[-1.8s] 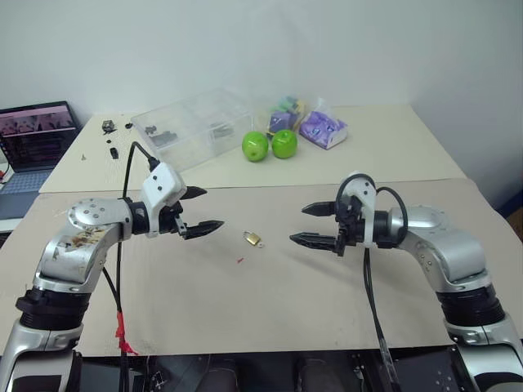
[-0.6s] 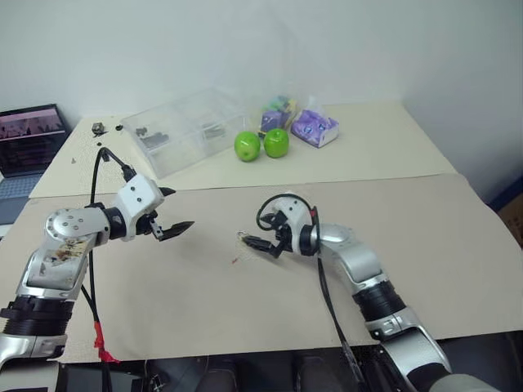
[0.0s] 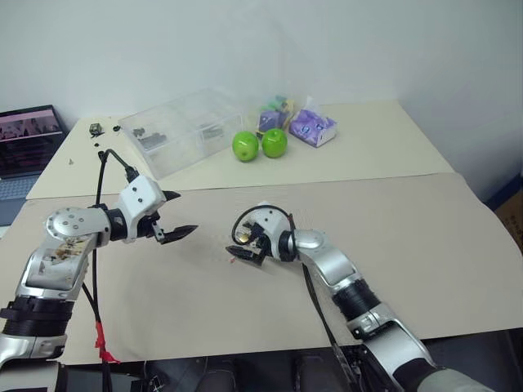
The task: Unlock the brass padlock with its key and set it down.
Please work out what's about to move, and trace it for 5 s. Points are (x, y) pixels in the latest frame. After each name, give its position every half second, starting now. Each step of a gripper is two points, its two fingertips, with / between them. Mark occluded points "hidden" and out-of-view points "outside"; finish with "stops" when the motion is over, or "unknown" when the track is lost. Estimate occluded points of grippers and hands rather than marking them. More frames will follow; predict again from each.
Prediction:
brass padlock: (244, 238) (244, 238) (244, 238) (241, 248) (238, 257) (238, 262) stops
small silver key: (253, 245) (253, 245) hidden hidden hidden (251, 262) stops
left gripper: (181, 195)/(199, 226) (183, 198)/(201, 228) (183, 197)/(201, 228) (186, 198)/(203, 229) (189, 199)/(205, 230) (201, 210)/(214, 242) (228, 232)/(232, 266) (236, 234)/(239, 267) (245, 236)/(246, 268) (249, 238)/(250, 269) (249, 241)/(250, 271)
right gripper: (243, 225)/(226, 248) (248, 227)/(233, 250) (245, 234)/(240, 244) (243, 238)/(239, 256) (240, 243)/(238, 269) (264, 240)/(262, 270) (321, 229)/(315, 256) (329, 224)/(320, 250) (337, 218)/(325, 245) (340, 215)/(327, 241) (341, 213)/(327, 239)

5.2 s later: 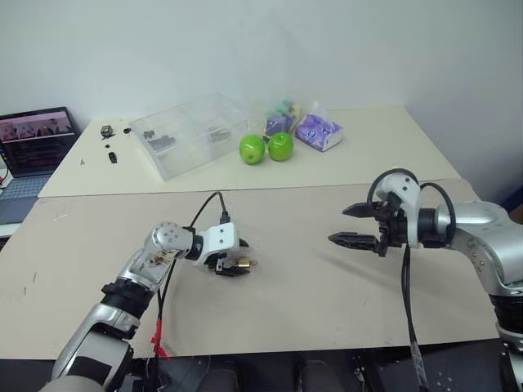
brass padlock: (241, 262) (242, 263) (283, 212) (288, 209) (289, 210) (292, 211) (291, 214) (290, 216) (292, 214) (293, 213) (294, 210)
small silver key: (253, 262) (253, 264) (295, 212) (300, 207) (301, 208) (304, 209) (303, 214) (302, 217) (303, 215) (305, 212) (307, 209)
left gripper: (249, 246)/(250, 272) (250, 259)/(250, 269) (289, 207)/(292, 220) (295, 204)/(297, 215) (296, 205)/(298, 216) (299, 207)/(301, 217) (298, 211)/(300, 221) (297, 213)/(299, 225) (299, 211)/(300, 222) (300, 209)/(301, 220) (301, 207)/(303, 218)
right gripper: (342, 212)/(328, 238) (344, 211)/(329, 236) (328, 208)/(318, 240) (325, 200)/(315, 236) (317, 197)/(310, 236) (304, 196)/(303, 234) (305, 200)/(303, 224) (306, 203)/(305, 215) (307, 200)/(306, 212) stops

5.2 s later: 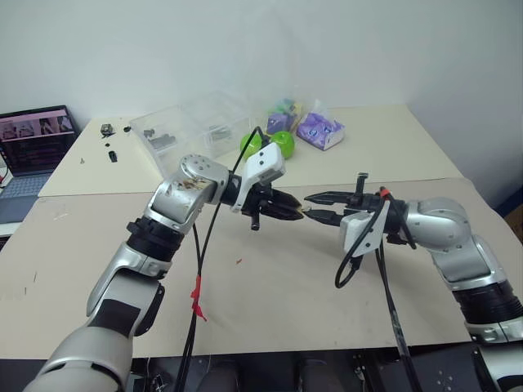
brass padlock: (295, 209) (298, 209) (301, 211) (304, 212) (300, 208) (299, 212) (302, 218) stops
small silver key: (307, 208) (310, 209) (313, 211) (316, 212) (313, 208) (312, 212) (315, 218) stops
left gripper: (302, 206)/(304, 216) (304, 204)/(306, 217) (308, 204)/(310, 218) (310, 203)/(312, 219) (308, 205)/(310, 216) (306, 210)/(309, 220) (310, 216)/(311, 226) stops
right gripper: (304, 198)/(302, 212) (300, 204)/(298, 218) (297, 206)/(294, 229) (297, 206)/(292, 237) (312, 196)/(310, 228) (316, 194)/(313, 228) (310, 194)/(308, 227) (307, 200)/(305, 227) (305, 207)/(302, 228) stops

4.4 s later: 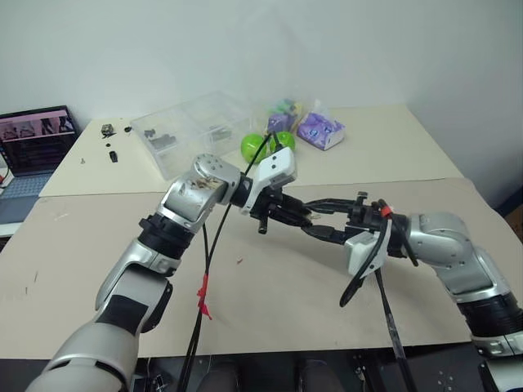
brass padlock: (304, 215) (304, 216) (303, 217) (303, 218) (303, 218) (304, 218) (307, 217) (316, 214) (312, 212) (307, 207) (307, 205)
small silver key: (316, 216) (316, 217) (315, 218) (316, 218) (317, 219) (318, 219) (323, 218) (331, 215) (328, 214) (323, 209) (323, 206)
left gripper: (311, 211)/(312, 224) (311, 213)/(312, 225) (311, 214)/(312, 226) (311, 211)/(312, 227) (312, 208)/(311, 227) (312, 201)/(311, 225) (303, 181)/(307, 208) (283, 191)/(284, 196) (299, 201)/(299, 204) (300, 200)/(300, 203) (302, 199)/(302, 202)
right gripper: (302, 205)/(301, 228) (304, 207)/(303, 228) (306, 208)/(304, 229) (305, 210)/(304, 226) (304, 212)/(305, 224) (305, 214)/(306, 222) (313, 212)/(313, 221) (321, 209)/(321, 219) (318, 206)/(317, 216) (313, 202)/(312, 212) (313, 198)/(312, 209)

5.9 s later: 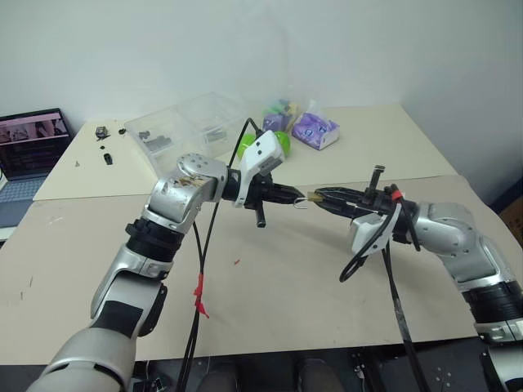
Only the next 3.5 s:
brass padlock: (309, 199) (298, 208) (285, 219) (272, 230) (267, 234) (274, 242) stops
small silver key: (325, 198) (314, 206) (300, 217) (286, 227) (279, 231) (286, 240) stops
left gripper: (305, 196)/(304, 199) (287, 196)/(287, 209) (264, 195)/(266, 221) (241, 195)/(244, 233) (240, 210)/(240, 248) (243, 214)/(242, 252) (248, 204)/(250, 243) (254, 190)/(261, 229)
right gripper: (315, 190)/(314, 202) (304, 199)/(303, 210) (290, 211)/(290, 221) (276, 222)/(277, 231) (272, 226)/(273, 235) (280, 222)/(284, 243) (311, 216)/(313, 248) (315, 204)/(311, 239)

